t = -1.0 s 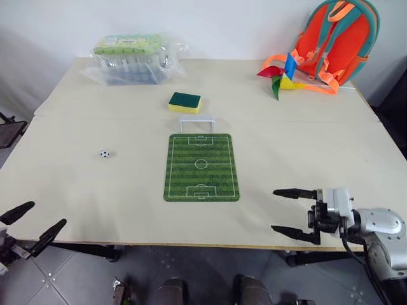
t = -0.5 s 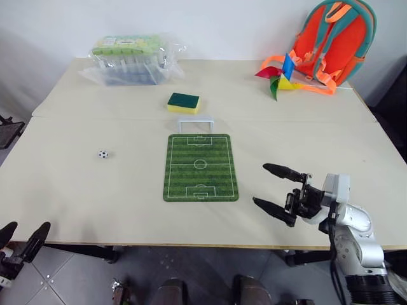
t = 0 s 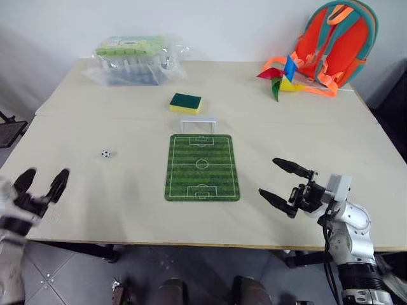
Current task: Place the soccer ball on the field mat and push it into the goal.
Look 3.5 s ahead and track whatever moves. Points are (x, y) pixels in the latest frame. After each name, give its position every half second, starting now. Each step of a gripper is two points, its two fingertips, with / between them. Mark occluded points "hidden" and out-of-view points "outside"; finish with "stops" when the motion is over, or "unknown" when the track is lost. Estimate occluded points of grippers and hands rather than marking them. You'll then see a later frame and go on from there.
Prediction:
small soccer ball: (106, 154) (96, 157) (118, 164) (157, 175) (196, 185) (204, 188) stops
left gripper: (35, 168)/(68, 169) (82, 154)/(106, 156) (119, 159)/(133, 162) (161, 170)/(170, 176) (202, 181)/(206, 190) (211, 174)/(216, 197) (174, 194)/(177, 212) (215, 199)/(216, 202)
right gripper: (259, 189)/(272, 159) (259, 186)/(275, 158) (264, 192)/(278, 163) (272, 203)/(283, 172) (279, 215)/(288, 181) (279, 217)/(288, 182) (280, 218)/(287, 183) (282, 221)/(291, 187)

